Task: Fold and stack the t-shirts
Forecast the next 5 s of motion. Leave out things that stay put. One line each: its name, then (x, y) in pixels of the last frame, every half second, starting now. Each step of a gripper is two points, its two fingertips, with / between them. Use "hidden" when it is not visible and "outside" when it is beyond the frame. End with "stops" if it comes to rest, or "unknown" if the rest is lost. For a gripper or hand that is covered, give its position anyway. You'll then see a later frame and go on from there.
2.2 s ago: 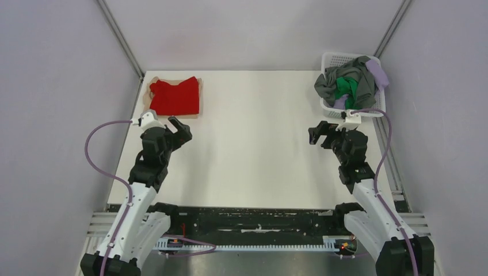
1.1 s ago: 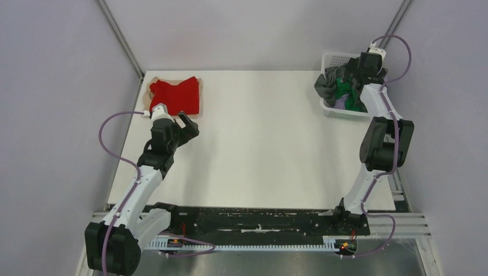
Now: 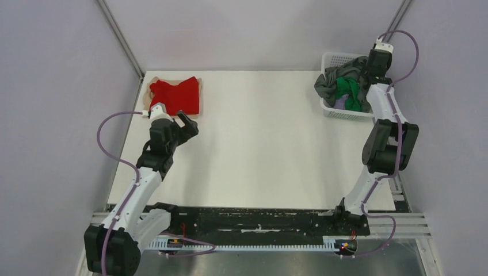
dark grey t-shirt: (347, 82) (346, 68) (294, 80) (251, 117) (244, 142) (244, 143) (244, 143) (244, 143) (236, 133) (233, 134) (238, 152)
robot's left gripper: (177, 132)/(195, 123) (177, 132)/(195, 122) (182, 131)/(199, 122) (183, 135)/(199, 125) (190, 152)/(206, 140) (202, 147)/(214, 138) (202, 148)/(212, 140) (209, 146)/(209, 146) (196, 119)/(196, 119) (158, 101)/(158, 101) (111, 120)/(111, 120)
robot's right gripper: (369, 78)/(369, 78) (378, 11)/(379, 11) (288, 3)/(288, 3) (270, 54)/(270, 54) (296, 131)/(296, 130) (299, 132)/(299, 132) (301, 134)/(301, 134) (302, 134)/(302, 134) (303, 123)/(303, 123) (319, 101)/(319, 101) (364, 105)/(364, 104)

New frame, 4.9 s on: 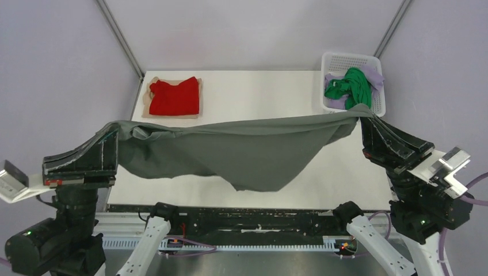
dark grey t-shirt: (236, 150) (242, 162) (255, 178) (255, 178) (255, 178) (255, 178) (255, 177) (255, 177) (255, 176) (255, 171) (253, 159)
robot's left gripper: (116, 119)/(116, 119) (175, 71)/(176, 71) (200, 119)/(216, 110) (212, 133)/(229, 125) (212, 152)/(228, 145) (208, 152)/(225, 145) (206, 153)/(223, 145) (206, 153)/(223, 145) (205, 152)/(222, 144) (211, 138)/(228, 130) (211, 118)/(227, 109)
robot's right gripper: (362, 105)/(362, 105) (327, 87)/(328, 87) (301, 125)/(323, 122) (291, 128)/(312, 126) (289, 139)/(308, 141) (289, 122)/(307, 127) (286, 104)/(305, 105) (283, 130)/(302, 130) (292, 108)/(311, 109) (279, 127)/(299, 124) (282, 129)/(302, 127)

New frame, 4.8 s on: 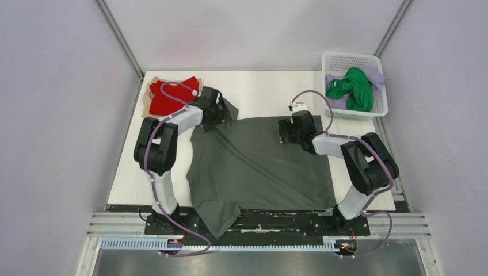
dark grey t-shirt: (255, 165) (250, 149) (248, 140) stops
robot's left gripper: (213, 128)/(229, 119) (212, 108)/(227, 99) (214, 106)/(230, 97) (217, 111)/(234, 104) (202, 169)/(222, 165) (200, 194)/(217, 190) (207, 200)/(214, 199) (213, 200)/(213, 200) stops
robot's right gripper: (282, 135)/(302, 133) (284, 116)/(303, 116) (283, 99)/(301, 100) (287, 103)/(307, 102) (297, 130)/(317, 130) (304, 131)/(325, 134) (313, 134)/(334, 140) (322, 156)/(339, 162) (318, 165)/(327, 168) (317, 169)/(324, 171) (317, 173)/(321, 174)

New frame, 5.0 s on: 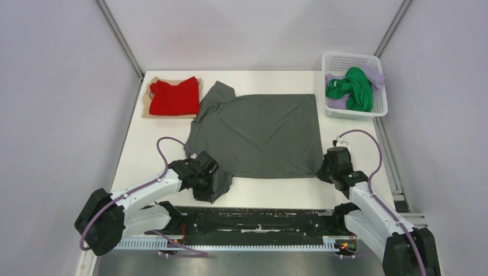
robot's left gripper: (213, 200)/(213, 200) (212, 210)/(212, 210) (217, 206)/(217, 206) (229, 175)/(229, 175) (219, 143)/(219, 143) (217, 131)/(217, 131) (211, 124)/(222, 119) (212, 129)/(228, 121) (230, 138)/(246, 130) (239, 126)/(256, 119) (225, 119)/(244, 114)
robot's right gripper: (318, 173)/(320, 174) (322, 179)/(322, 179) (320, 181)/(320, 181) (316, 164)/(316, 164) (318, 147)/(318, 147) (315, 137)/(316, 137) (314, 128)/(324, 131) (298, 128)/(318, 130) (292, 137)/(311, 137) (293, 136)/(313, 136) (280, 141)/(299, 140)

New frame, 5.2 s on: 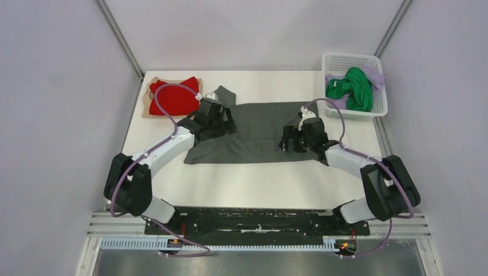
dark grey t-shirt: (252, 133) (253, 134) (254, 151) (255, 161) (255, 164) stops
robot's left gripper: (216, 133)/(236, 128) (209, 151)/(227, 145) (210, 176)/(228, 168) (204, 189)/(222, 179) (200, 186)/(219, 177) (201, 162)/(221, 153) (215, 123)/(234, 116) (220, 112)/(238, 110) (225, 115)/(232, 114) (228, 115)/(228, 115) (227, 118)/(227, 118)
robot's right gripper: (280, 144)/(299, 144) (286, 151)/(305, 151) (292, 167)/(311, 166) (293, 178)/(311, 178) (293, 184)/(311, 185) (297, 169)/(317, 169) (306, 142)/(328, 144) (312, 138)/(334, 142) (316, 138)/(338, 142) (324, 137)/(344, 143) (320, 133)/(337, 138)

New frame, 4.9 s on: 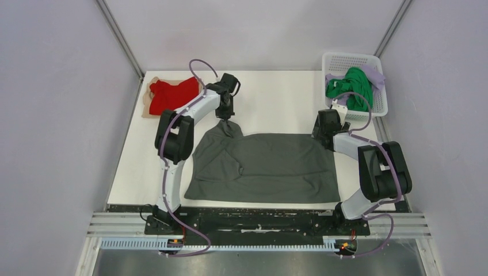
dark grey t-shirt: (258, 166) (258, 166) (260, 167) (261, 168) (263, 172) (264, 174) (264, 176) (264, 176) (264, 177) (264, 174) (264, 155)
robot's left gripper: (227, 119)/(227, 119) (226, 118)/(226, 118) (225, 121)/(225, 121) (223, 127)/(223, 127) (220, 141)/(220, 141) (216, 155)/(216, 155) (205, 181)/(216, 179) (203, 174)/(223, 168) (217, 166)/(235, 159) (218, 164)/(235, 156) (238, 123)/(252, 113)
robot's right gripper: (320, 133)/(338, 139) (320, 133)/(333, 137) (325, 135)/(328, 135) (325, 131)/(326, 131) (327, 137)/(327, 137) (329, 146)/(330, 146) (325, 157)/(340, 162) (304, 142)/(323, 145) (299, 163)/(318, 164) (298, 157)/(318, 156) (283, 166)/(301, 162)

